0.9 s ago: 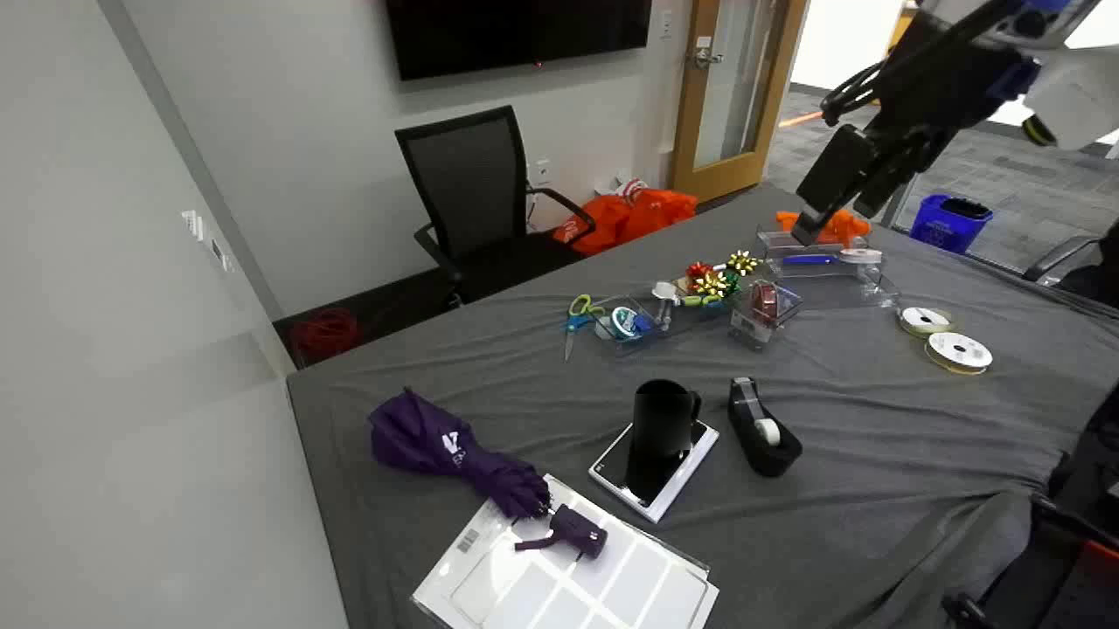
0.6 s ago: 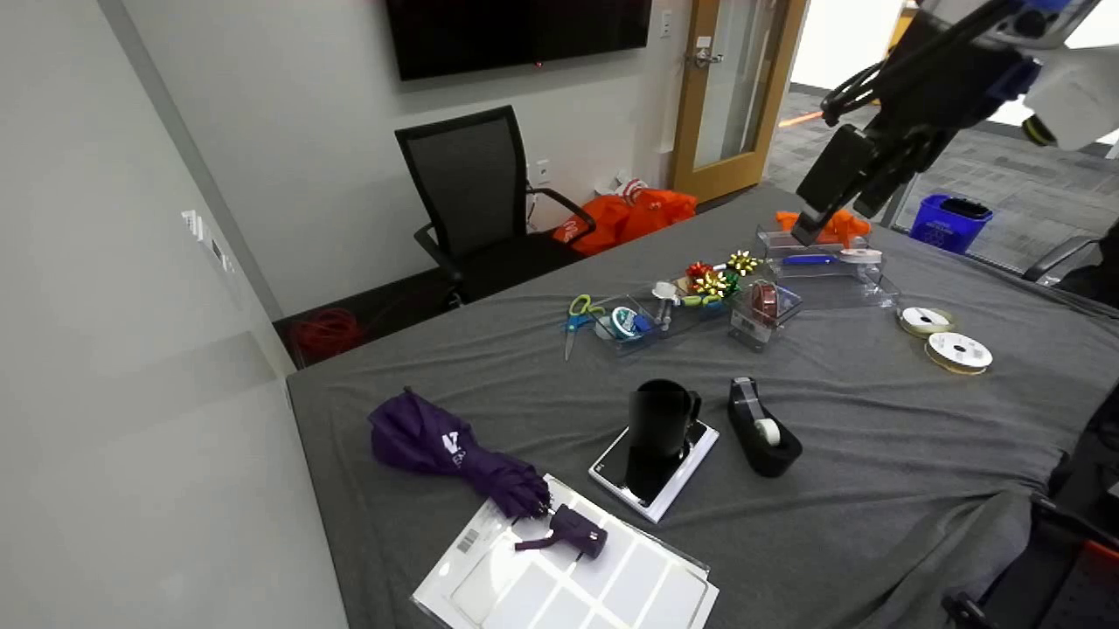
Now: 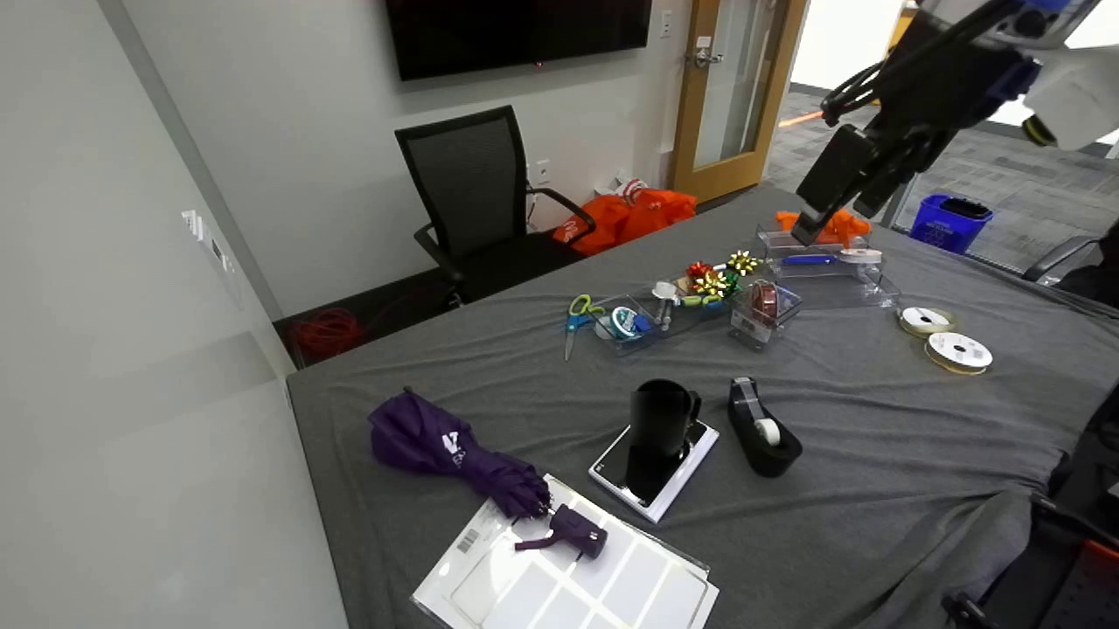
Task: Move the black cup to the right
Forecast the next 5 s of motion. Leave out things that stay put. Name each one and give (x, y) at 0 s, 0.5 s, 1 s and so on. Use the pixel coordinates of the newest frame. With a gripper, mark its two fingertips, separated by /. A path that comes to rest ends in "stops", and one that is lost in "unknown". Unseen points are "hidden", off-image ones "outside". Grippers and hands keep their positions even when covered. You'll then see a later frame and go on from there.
gripper: (858, 206)/(803, 231) (858, 206)/(803, 231) (859, 206)/(802, 231) (817, 232)/(754, 239) (777, 302)/(714, 300) (759, 341)/(699, 338) (758, 343)/(699, 341) (751, 371)/(691, 368) (734, 390)/(676, 384) (727, 407)/(670, 401) (716, 420)/(675, 416)

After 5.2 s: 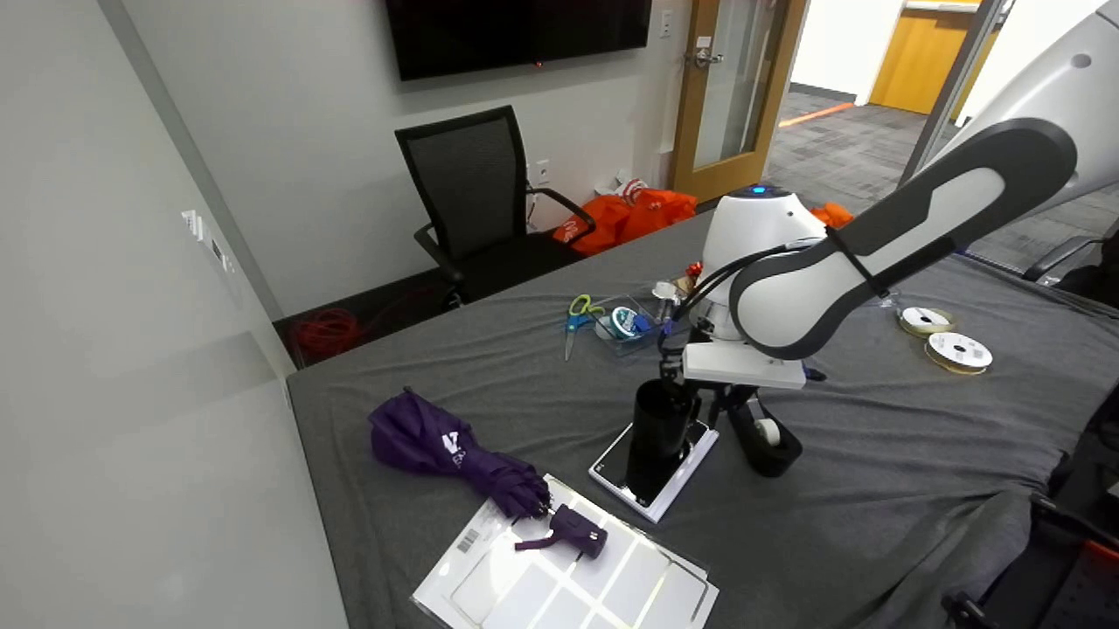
black cup: (663, 418) (668, 418) (666, 419) (679, 416) (754, 408) (792, 402) (825, 397) (849, 385) (851, 371) (841, 379) (833, 391)
gripper: (709, 422)/(680, 419) (692, 419)/(688, 419) (691, 420)/(687, 420) (704, 415)/(700, 415) (779, 406)/(775, 407) (846, 385)/(842, 386) (861, 382)/(858, 383) (868, 378)/(864, 380) (877, 355)/(874, 356) (859, 376)/(857, 376) (856, 383)/(853, 383)

